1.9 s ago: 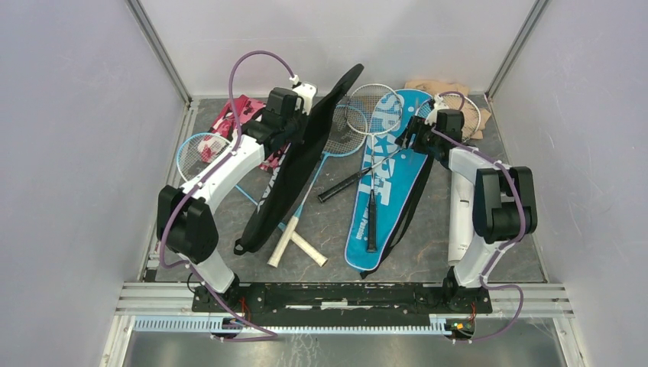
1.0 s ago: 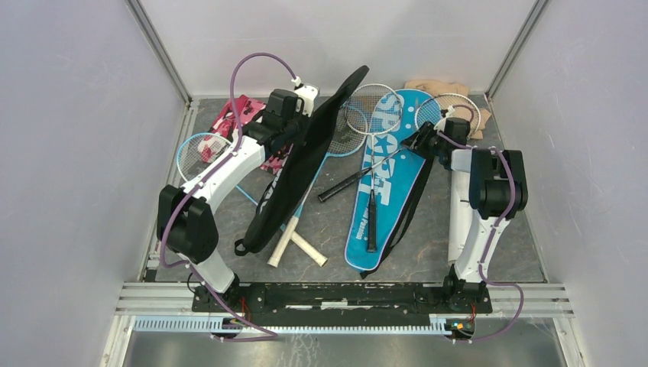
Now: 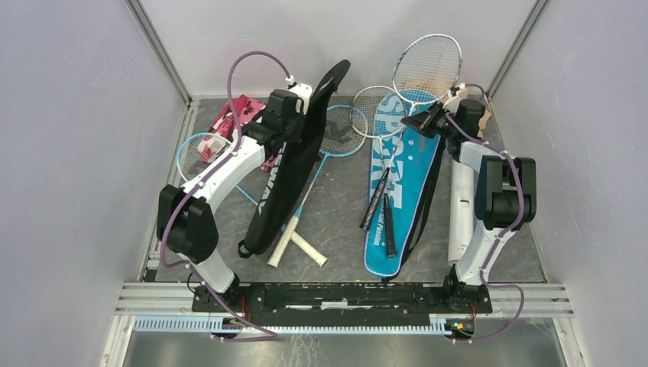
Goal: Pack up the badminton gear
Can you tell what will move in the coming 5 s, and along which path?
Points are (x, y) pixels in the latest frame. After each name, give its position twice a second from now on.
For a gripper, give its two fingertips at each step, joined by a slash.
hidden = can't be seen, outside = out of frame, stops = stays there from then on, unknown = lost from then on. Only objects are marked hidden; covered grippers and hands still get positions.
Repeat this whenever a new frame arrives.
black Crossway racket bag: (296, 162) (297, 159) (300, 159) (307, 167) (318, 165) (321, 168) stops
white racket with black grip: (409, 129) (373, 148) (369, 179) (366, 202) (360, 203) (349, 192) (342, 184) stops
robot's left gripper: (296, 128)/(296, 128) (296, 125)/(296, 125) (297, 121)/(297, 121) (312, 129)/(312, 129) (329, 137)/(329, 137) (344, 150)/(344, 150) (339, 149)/(339, 149) (338, 143)/(338, 143) (340, 143)/(340, 143) (340, 143)/(340, 143) (338, 148)/(338, 148)
robot's right gripper: (403, 121)/(403, 121) (368, 146)/(368, 146) (362, 177)/(362, 177) (360, 197)/(360, 197) (350, 194)/(350, 194) (336, 176)/(336, 176) (334, 163)/(338, 164) (344, 181)/(354, 177) (349, 216)/(355, 210) (341, 228)/(346, 223) (341, 228)/(343, 226)

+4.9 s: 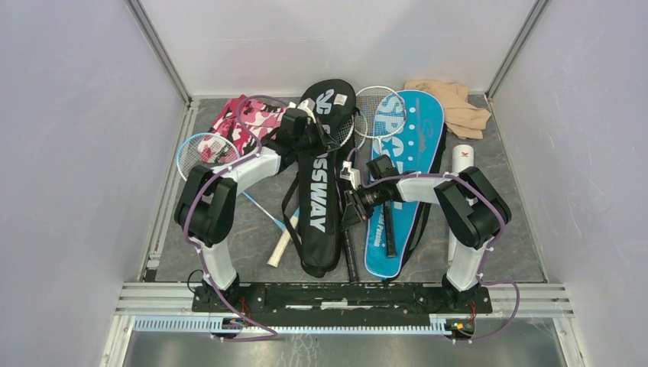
black Crossway racket bag: (323, 173) (320, 167) (320, 164) (325, 167) (330, 169) (334, 171) (336, 169) (338, 168) (344, 167) (341, 164) (337, 162)
white racket with black grip: (338, 186) (335, 175) (333, 169) (335, 170) (337, 171) (338, 171) (339, 169) (341, 167) (347, 164) (341, 161) (334, 159)
robot's left gripper: (339, 146)/(339, 146) (336, 149)/(336, 149) (339, 149)/(339, 149) (341, 146)/(341, 146) (341, 143)/(341, 143) (342, 141)/(342, 141) (341, 138)/(341, 138) (342, 137)/(342, 137) (338, 137)/(338, 137) (329, 132)/(329, 132) (326, 128)/(326, 128)
robot's right gripper: (341, 228)/(343, 226) (340, 223)/(342, 222) (336, 210)/(339, 209) (332, 199)/(335, 199) (330, 199)/(334, 197) (339, 199)/(350, 190) (359, 179)/(373, 168) (358, 179)/(364, 175) (359, 161)/(359, 161) (357, 161)/(360, 160) (376, 156)/(387, 150)

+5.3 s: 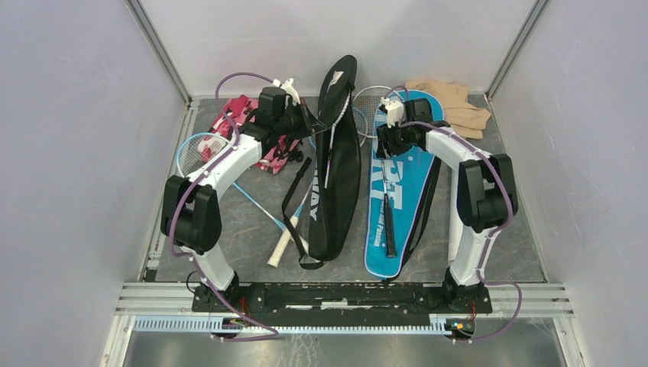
black Crossway racket bag: (335, 161) (332, 162) (328, 161) (325, 159) (322, 157) (319, 156) (321, 157) (323, 163) (322, 165) (332, 167) (335, 170)
white racket with black grip: (332, 158) (328, 158) (324, 157) (321, 155) (318, 154) (315, 153) (317, 153) hidden hidden hidden (336, 172)
white racket with black grip: (384, 167) (386, 166) (390, 164) (399, 162) (404, 162) (407, 164) (399, 172) (387, 177) (360, 174) (345, 175) (340, 182)
robot's left gripper: (325, 128)/(325, 128) (325, 128)/(325, 128) (323, 127)/(323, 127) (308, 124)/(308, 124) (303, 123)/(303, 123) (306, 123)/(306, 123) (312, 122)/(312, 122) (328, 134)/(328, 134) (335, 139)/(335, 139) stops
robot's right gripper: (377, 155)/(388, 150) (381, 160)/(388, 156) (388, 159)/(390, 158) (397, 144)/(397, 144) (403, 152)/(403, 152) (405, 161)/(405, 161) (394, 170)/(394, 170) (375, 173)/(375, 173) (345, 166)/(345, 166) (330, 164)/(338, 158) (349, 183)/(361, 169)

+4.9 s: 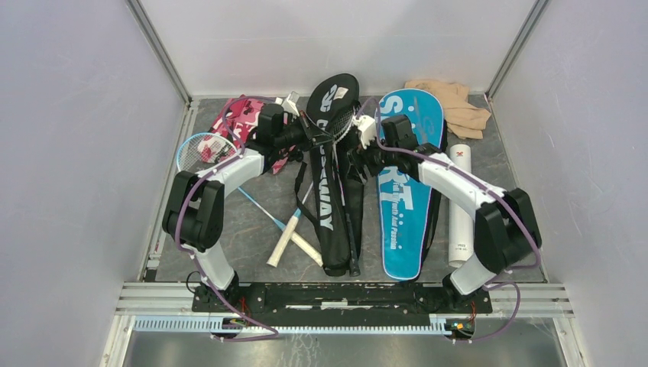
white racket with black grip: (340, 182) (340, 179) (339, 179) (340, 180) (343, 181) (343, 183) (343, 183) (338, 178) (336, 171) stops
robot's right gripper: (347, 176)/(360, 162) (349, 215)/(360, 204) (343, 221)/(351, 211) (342, 223)/(344, 222) (336, 209)/(336, 209) (344, 215)/(353, 202) (347, 229)/(355, 218) (347, 231)/(350, 229) (344, 224)/(346, 222) (342, 213)/(345, 212) (338, 209)/(342, 208)

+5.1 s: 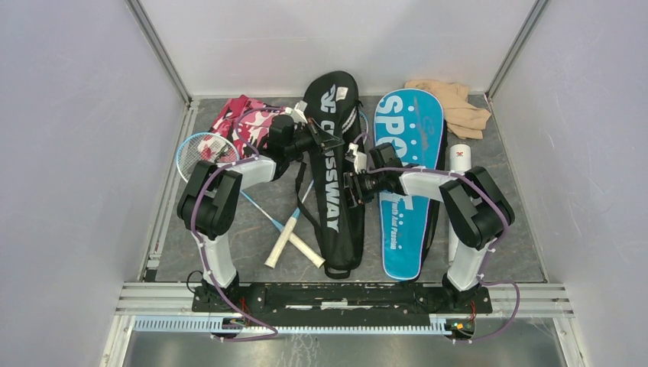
black Crossway racket bag: (336, 168) (340, 168) (344, 167) (347, 166) (357, 155) (374, 177) (383, 192) (382, 193) (381, 193) (374, 188) (355, 173)
white racket with black grip: hidden hidden hidden (346, 166) (358, 158) (374, 177) (384, 190) (384, 191) (384, 192) (384, 193) hidden
white racket with black grip: (340, 170) (343, 170) (345, 169) (347, 168) (359, 160) (375, 179) (385, 192) (385, 193) (385, 194) (385, 195) hidden
white shuttlecock tube: (460, 206) (460, 206) (460, 206) (460, 206) (460, 206) (463, 206) (469, 206) (474, 207) (479, 207) stops
robot's left gripper: (344, 142)/(344, 142) (342, 135)/(342, 135) (343, 136)/(343, 136) (342, 137)/(342, 137) (349, 130)/(351, 129) (339, 124)/(350, 133) (320, 120)/(325, 145) (319, 144)/(312, 167) (317, 154)/(313, 163) (298, 154)/(298, 155) (272, 150)/(272, 151)
robot's right gripper: (337, 208)/(344, 206) (358, 182)/(372, 172) (365, 168)/(381, 159) (366, 163)/(366, 163) (368, 140)/(368, 140) (380, 154)/(380, 154) (387, 167)/(387, 167) (388, 174)/(388, 174) (386, 176)/(386, 176) (374, 168)/(374, 168) (361, 143)/(366, 131)

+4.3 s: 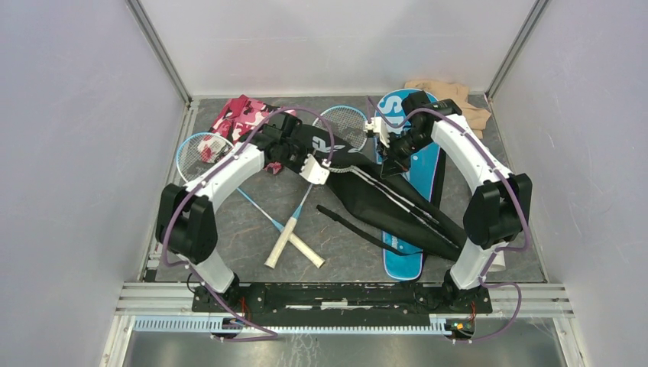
black Crossway racket bag: (381, 194) (361, 178) (342, 163) (331, 154) (333, 157) (335, 161) (349, 166) (358, 170) (362, 166) (359, 162) (358, 159)
robot's left gripper: (308, 158)/(308, 159) (273, 152)/(273, 153) (282, 156)/(282, 156) (295, 165)/(295, 165) (297, 168)/(297, 169) (297, 170)/(298, 171) (295, 170)/(298, 180) (304, 171)/(306, 191) (313, 177)/(314, 182) (313, 169)/(314, 172) (313, 169)/(314, 171)
robot's right gripper: (380, 176)/(380, 175) (364, 153)/(367, 143) (341, 144)/(347, 129) (312, 169)/(317, 152) (308, 172)/(313, 155) (333, 170)/(333, 168) (339, 175)/(339, 175) (345, 180)/(345, 180) (347, 179)/(347, 179) (342, 177)/(343, 162) (326, 164)/(330, 149)

